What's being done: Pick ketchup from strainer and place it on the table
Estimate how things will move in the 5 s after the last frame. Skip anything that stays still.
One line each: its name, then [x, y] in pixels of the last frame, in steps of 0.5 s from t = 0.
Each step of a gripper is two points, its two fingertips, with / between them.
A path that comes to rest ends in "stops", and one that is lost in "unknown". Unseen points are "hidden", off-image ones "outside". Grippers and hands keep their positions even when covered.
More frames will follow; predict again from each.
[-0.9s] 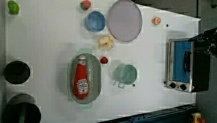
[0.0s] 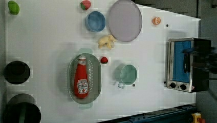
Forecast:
red plush ketchup bottle: [81, 78] [81, 78] [81, 78] [81, 78] [81, 78] [82, 78] [87, 81] [93, 74] [111, 60] [147, 42] [165, 44]
black robot gripper: [183, 51]/[192, 64] [125, 68]/[135, 75] [91, 84]/[100, 90] [83, 87]/[92, 89] [79, 84]/[89, 85] [77, 83]/[87, 84] [80, 85]/[90, 85] [87, 76]/[97, 78] [106, 61]/[116, 65] [142, 41]/[152, 50] [161, 43]/[170, 50]

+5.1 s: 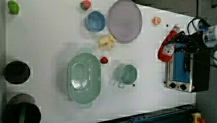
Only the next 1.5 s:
red plush ketchup bottle: [169, 44] [157, 51] [150, 56] [143, 62]
black robot gripper: [165, 43]/[174, 51] [159, 47]/[168, 54] [163, 46]/[174, 54] [167, 45]/[179, 54]

